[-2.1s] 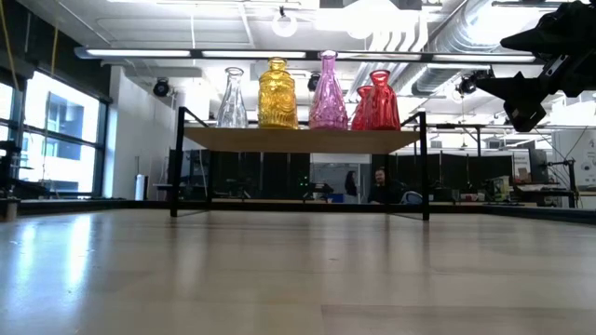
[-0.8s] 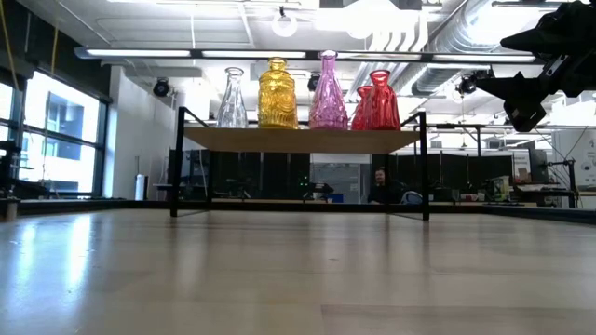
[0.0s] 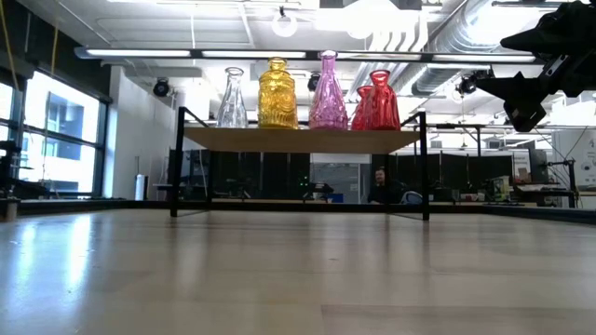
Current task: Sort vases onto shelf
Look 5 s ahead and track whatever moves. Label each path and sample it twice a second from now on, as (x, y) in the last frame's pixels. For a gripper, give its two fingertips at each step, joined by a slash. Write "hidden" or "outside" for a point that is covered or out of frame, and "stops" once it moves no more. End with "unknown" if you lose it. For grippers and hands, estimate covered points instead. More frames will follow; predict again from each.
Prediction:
clear ribbed glass vase: hidden hidden hidden (18, 76) (92, 76) (155, 84) (194, 94) (211, 94) (218, 96) (225, 100) (228, 102)
robot's left gripper: outside outside outside (19, 42)/(3, 23) (92, 44)/(82, 31) (157, 54)/(150, 45) (196, 69)/(189, 63) (210, 68)/(203, 64) (216, 75)/(208, 71) (225, 76)/(218, 74) (227, 78)/(220, 75)

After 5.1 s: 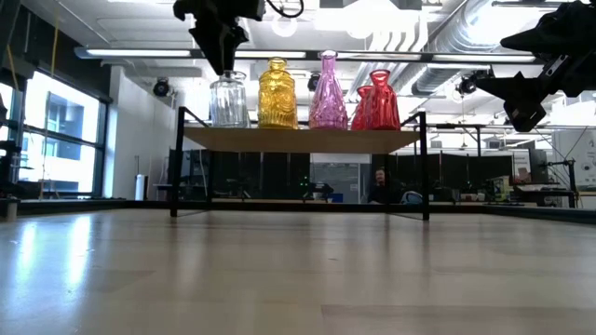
robot's left gripper: (227, 78)/(220, 75) (229, 78)/(221, 75) (231, 78)/(223, 76) (221, 70)/(216, 69) (204, 51)/(203, 49) (211, 79)/(211, 78) (210, 105)/(209, 104) (215, 114)/(213, 114) (220, 121)/(219, 120) (223, 120)/(222, 120) (227, 119)/(226, 118)

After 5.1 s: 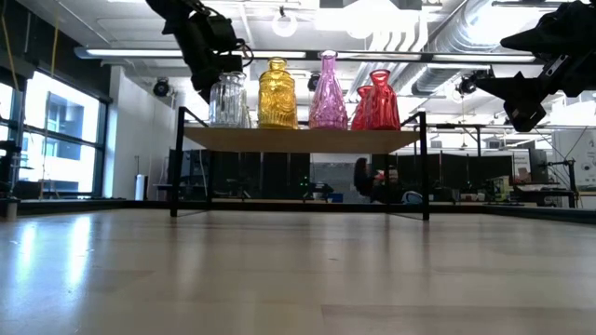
robot's left gripper: (226, 119)/(226, 119) (215, 108)/(216, 108) (201, 65)/(205, 63) (240, 17)/(245, 11) outside outside outside outside (186, 49)/(186, 49) (180, 83)/(180, 83) (173, 108)/(173, 108)

